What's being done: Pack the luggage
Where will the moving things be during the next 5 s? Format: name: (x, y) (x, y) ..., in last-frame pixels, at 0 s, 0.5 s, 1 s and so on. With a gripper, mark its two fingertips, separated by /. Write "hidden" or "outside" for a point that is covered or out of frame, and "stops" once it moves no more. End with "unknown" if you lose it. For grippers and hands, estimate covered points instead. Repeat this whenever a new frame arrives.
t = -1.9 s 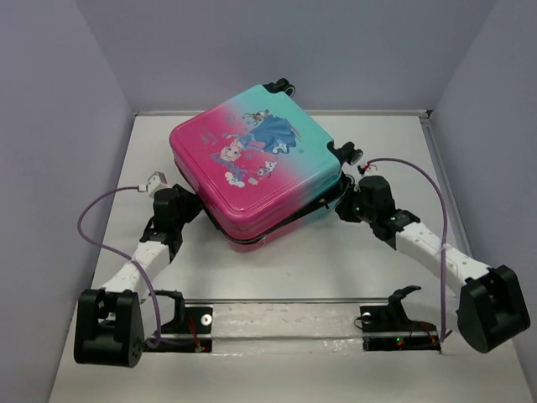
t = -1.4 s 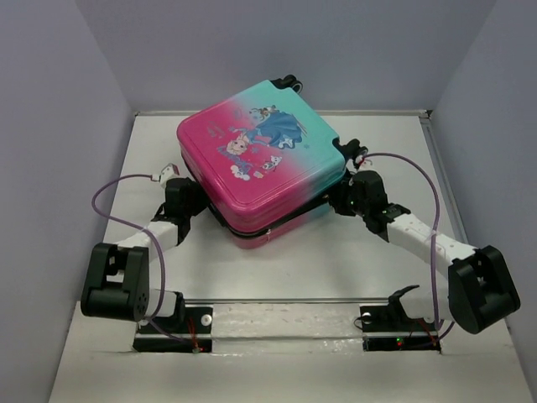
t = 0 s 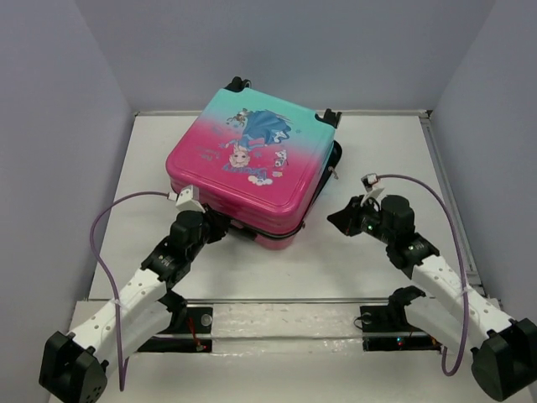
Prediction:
pink and teal suitcase: (254, 165) (254, 165) (254, 165) (254, 165) (256, 163) (262, 158) (265, 154) (264, 153) (266, 153) (281, 152) (289, 163)
robot's left gripper: (225, 219)/(228, 218) (223, 215)/(227, 214) (208, 223)/(229, 218) (235, 223)/(235, 223) (269, 234)/(269, 234) (282, 223)/(282, 223) (227, 173)/(237, 170) (155, 155)/(163, 146) (175, 164)/(182, 156) (218, 184)/(226, 179) (206, 165)/(228, 157)
robot's right gripper: (326, 217)/(327, 216) (303, 232)/(310, 226) (297, 227)/(303, 222) (299, 226)/(300, 225) (302, 230)/(303, 230) (289, 242)/(290, 242) (278, 237)/(278, 237) (276, 238)/(276, 238) (273, 236)/(273, 236) (246, 226)/(246, 226) (279, 250)/(280, 250)

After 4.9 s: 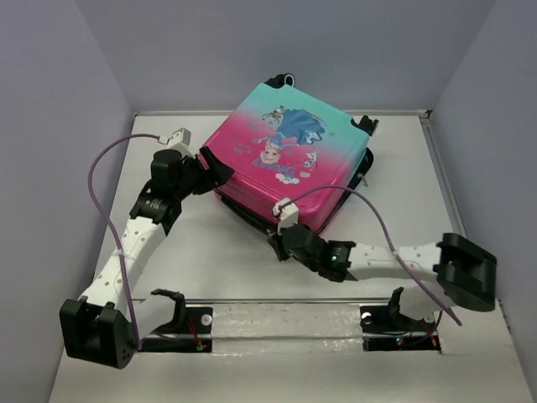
pink and teal suitcase: (286, 158) (298, 171) (305, 176) (305, 176) (307, 177) (295, 170) (283, 162) (282, 160) stops
robot's left gripper: (215, 177)/(232, 170) (195, 135)/(215, 122) (208, 144)/(222, 134) (221, 166)/(221, 166) (231, 177)/(231, 177) (237, 206)/(237, 206) (227, 210)/(239, 207) (173, 139)/(192, 123) (184, 146)/(195, 128) (194, 146)/(201, 127) (195, 141)/(198, 126)
robot's right gripper: (266, 241)/(266, 241) (315, 258)/(315, 258) (292, 267)/(309, 251) (395, 139)/(395, 139) (379, 181)/(379, 181) (336, 137)/(336, 137) (320, 105)/(338, 111) (337, 112)/(355, 112) (344, 191)/(345, 191) (338, 197)/(343, 196) (338, 199)/(346, 197)

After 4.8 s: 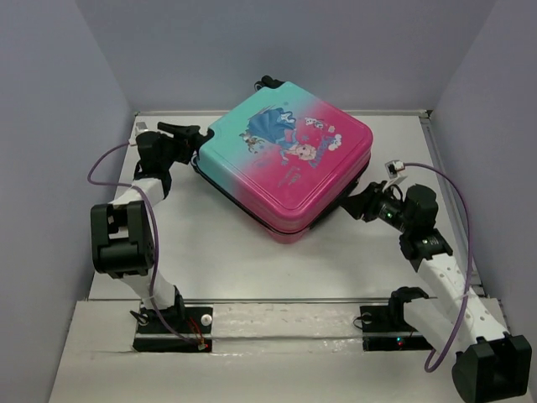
pink and teal suitcase: (283, 160) (284, 154) (283, 155) (283, 155) (283, 156) (283, 157) (284, 157) (284, 157) (285, 156) (293, 147) (299, 143)
robot's left gripper: (195, 142)/(198, 127) (195, 120)/(199, 104) (193, 122)/(198, 106) (194, 126)/(199, 110) (196, 118)/(200, 101) (192, 136)/(198, 119) (159, 114)/(171, 94) (220, 207)/(220, 207) (271, 227)/(271, 227) (289, 214)/(289, 214) (291, 208)/(293, 208)
robot's right gripper: (338, 200)/(344, 198) (338, 201)/(350, 199) (339, 206)/(351, 204) (350, 199)/(361, 201) (353, 197)/(363, 200) (357, 199)/(365, 201) (353, 181)/(362, 181) (354, 181)/(354, 181) (352, 185)/(352, 185) (311, 228)/(311, 228) (299, 228)/(299, 228)

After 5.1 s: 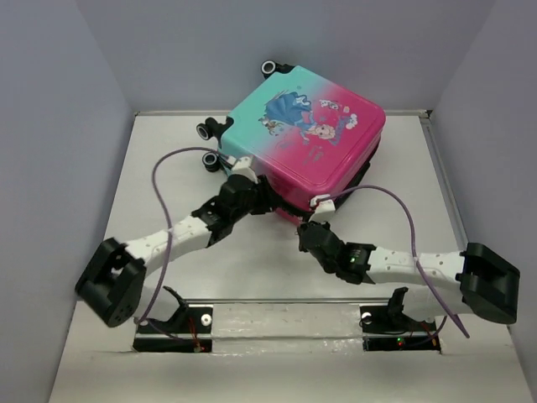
pink and teal suitcase: (300, 143) (300, 145) (300, 147) (298, 149) (294, 151) (279, 155) (305, 160) (313, 153) (316, 150) stops
robot's left gripper: (270, 198)/(281, 197) (196, 132)/(215, 118) (208, 136)/(222, 119) (217, 124)/(225, 106) (207, 128)/(211, 116) (196, 173)/(199, 162) (235, 190)/(242, 181) (266, 196)/(276, 190) (285, 186)/(296, 182) (227, 148)/(248, 142) (262, 204)/(282, 210)
robot's right gripper: (296, 229)/(296, 229) (284, 234)/(284, 234) (284, 234)/(284, 234) (284, 235)/(284, 235) (287, 233)/(287, 233) (260, 226)/(260, 226) (283, 232)/(283, 232) (291, 233)/(291, 233) (255, 259)/(255, 259) (311, 234)/(324, 231) (316, 225)/(330, 222)

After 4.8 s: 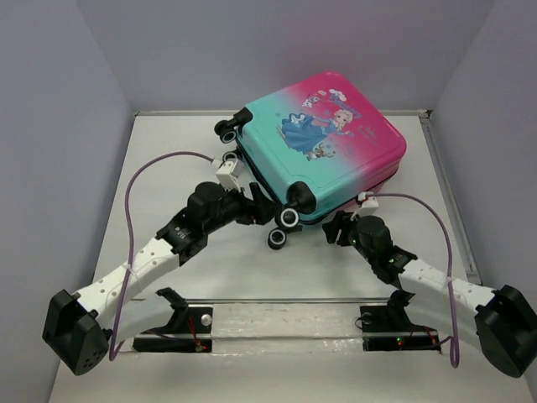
pink and teal suitcase: (316, 150) (316, 150) (316, 150) (316, 149) (316, 148) (308, 143) stops
robot's left gripper: (258, 202)/(279, 205) (273, 208)/(292, 217) (282, 211)/(299, 220) (285, 201)/(299, 208) (286, 203)/(299, 210) (270, 193)/(286, 199) (298, 191)/(316, 197) (206, 114)/(234, 112) (201, 129)/(227, 133) (222, 119)/(227, 121) (193, 131)/(218, 134)
robot's right gripper: (322, 225)/(336, 224) (319, 217)/(330, 214) (318, 214)/(319, 213) (319, 217)/(321, 216) (291, 230)/(293, 230) (260, 207)/(262, 207) (279, 247)/(299, 246) (331, 240)/(331, 240) (339, 226)/(350, 227) (340, 212)/(354, 214) (341, 185)/(355, 188)

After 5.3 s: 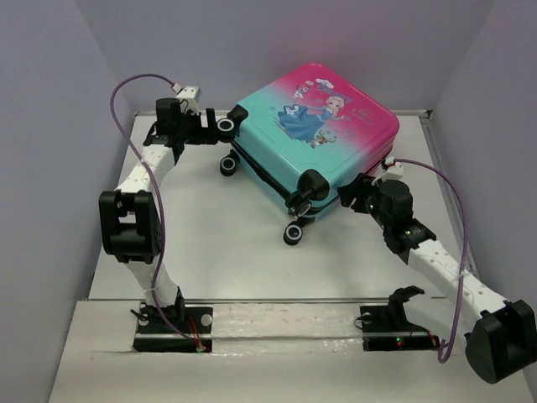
pink and teal suitcase: (311, 143) (311, 143) (311, 143) (311, 143) (309, 142) (305, 140) (305, 140) (305, 140) (304, 141) (304, 143) (288, 141)
robot's left gripper: (197, 131)/(220, 133) (193, 122)/(210, 115) (218, 130)/(236, 131) (222, 132)/(238, 133) (214, 146)/(227, 143) (211, 148)/(224, 146) (202, 130)/(225, 134) (207, 113)/(229, 122) (220, 117)/(228, 122) (213, 128)/(226, 133) (208, 163)/(223, 164)
robot's right gripper: (338, 188)/(351, 191) (336, 189)/(350, 191) (335, 190)/(349, 191) (334, 191)/(348, 192) (337, 183)/(352, 186) (344, 177)/(356, 179) (338, 189)/(350, 189) (335, 190)/(347, 190) (335, 190)/(347, 189) (343, 178)/(354, 181) (342, 149)/(353, 152)

